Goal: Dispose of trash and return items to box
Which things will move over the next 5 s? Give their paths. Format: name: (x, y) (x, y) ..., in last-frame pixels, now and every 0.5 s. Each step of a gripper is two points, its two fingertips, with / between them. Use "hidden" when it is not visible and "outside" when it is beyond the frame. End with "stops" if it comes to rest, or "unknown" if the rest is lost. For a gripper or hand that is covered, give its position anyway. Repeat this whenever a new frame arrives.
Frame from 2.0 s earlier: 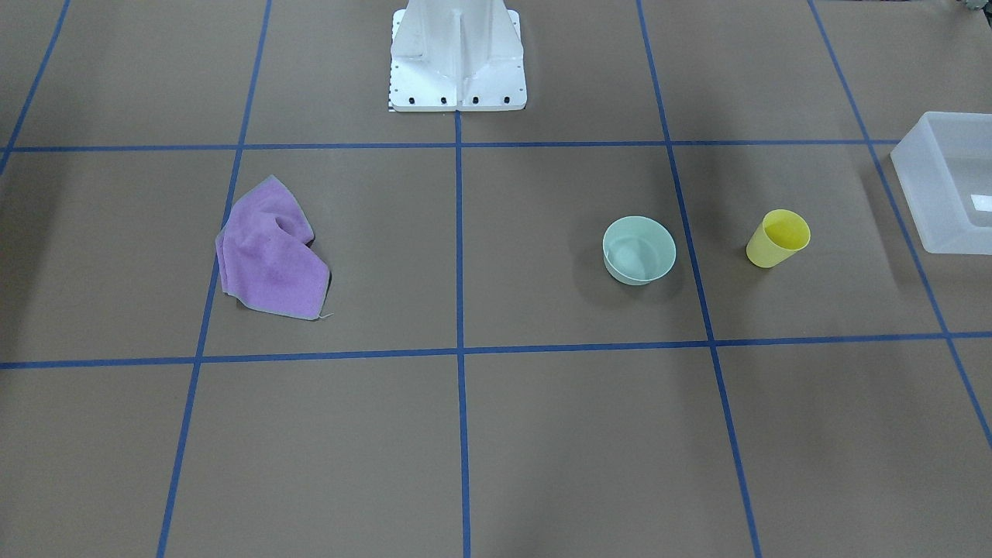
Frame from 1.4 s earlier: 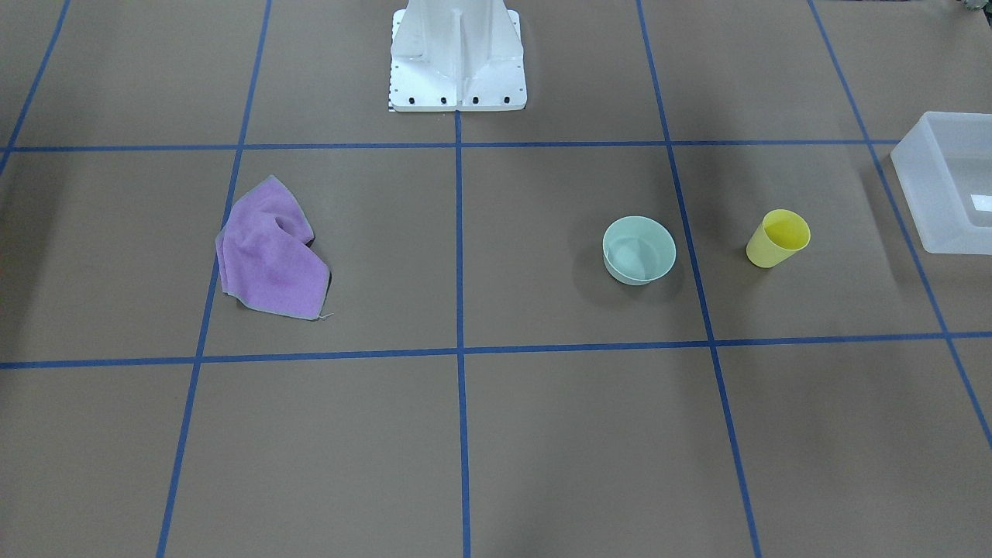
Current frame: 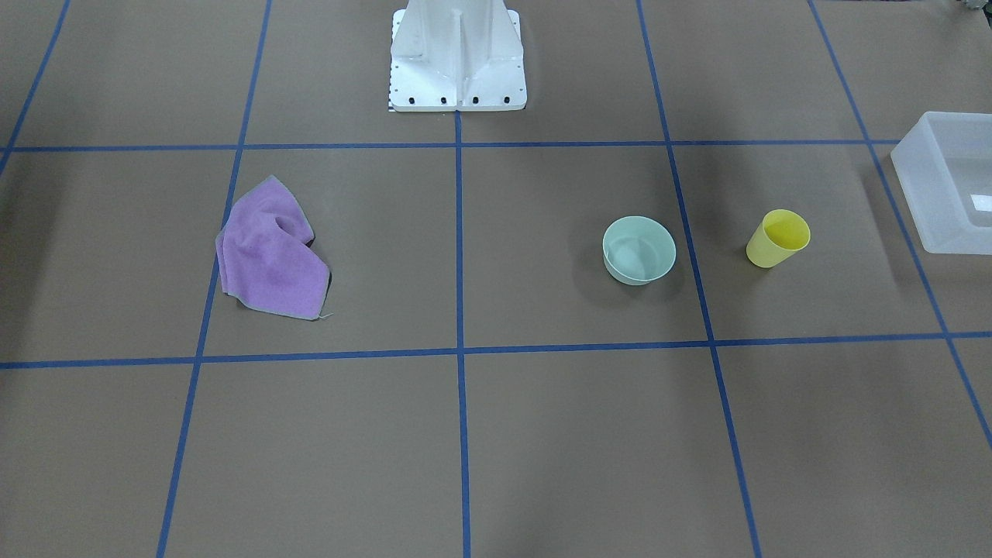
yellow cup: (778, 239) (778, 239) (778, 239) (778, 239) (778, 239) (776, 237) (774, 235) (834, 220) (913, 202) (953, 192) hidden
robot's left gripper: outside outside outside (919, 226)/(873, 228) (837, 225)/(792, 224) (820, 229)/(781, 228) (794, 233)/(789, 233) (807, 216)/(806, 216) (909, 202)/(908, 202) outside outside
robot's right gripper: outside outside outside outside outside outside outside outside outside (60, 245)/outside (131, 241)/(70, 241)

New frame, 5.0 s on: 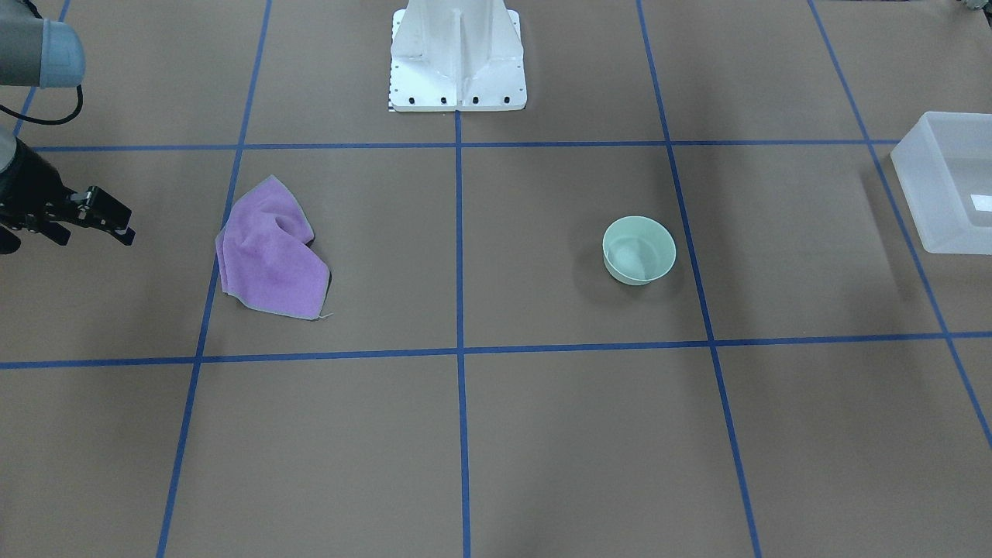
purple cloth: (273, 254) (273, 254) (273, 254) (273, 254) (273, 254) (273, 254) (273, 254) (219, 253) (148, 252) (77, 250) hidden
robot's left gripper: outside outside outside outside/(990, 159) outside/(977, 162) outside/(979, 163) outside/(981, 164) outside/(977, 173) (948, 208)/(902, 208) (786, 229)/(741, 234) (704, 238)/(660, 244)
robot's right gripper: (128, 241)/(67, 242) (148, 237)/(88, 238) (170, 238)/(110, 240) (187, 234)/(128, 238) (242, 224)/(185, 233) (280, 220)/(225, 229) (288, 228)/(261, 232) (265, 236)/(264, 236) (193, 242)/(192, 242) (66, 218)/(65, 218) outside

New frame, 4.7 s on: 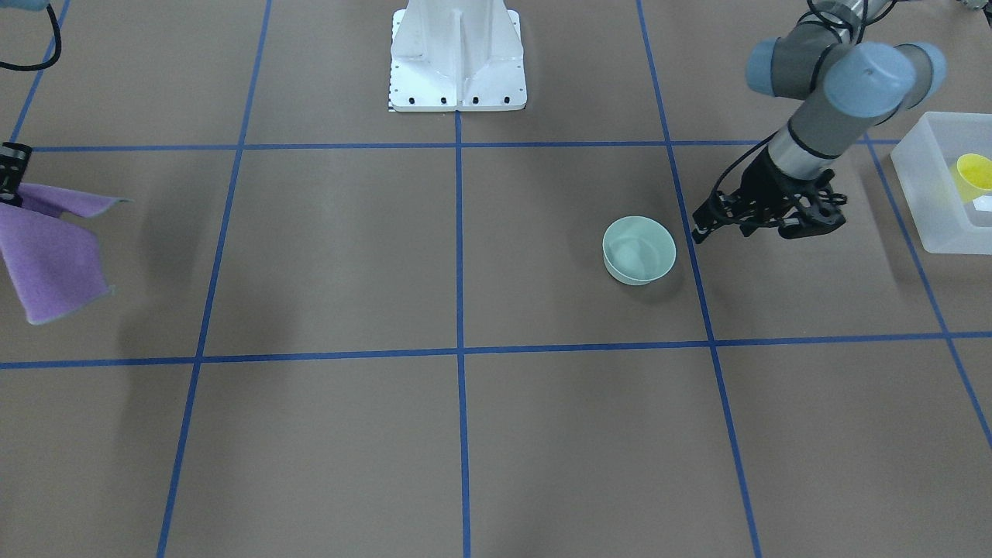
mint green bowl: (639, 250) (635, 250) (631, 250) (623, 234) (715, 226) (822, 223) (924, 220) hidden hidden hidden hidden
robot's left gripper: (743, 234)/(699, 239) (692, 239)/(649, 245) (666, 247)/(648, 250) (650, 233)/(649, 233) (693, 214)/(692, 214) (825, 227)/(824, 227) (964, 220)/(962, 220) outside outside outside outside
robot's right gripper: (15, 207)/(13, 207) outside outside outside outside outside outside outside outside outside outside

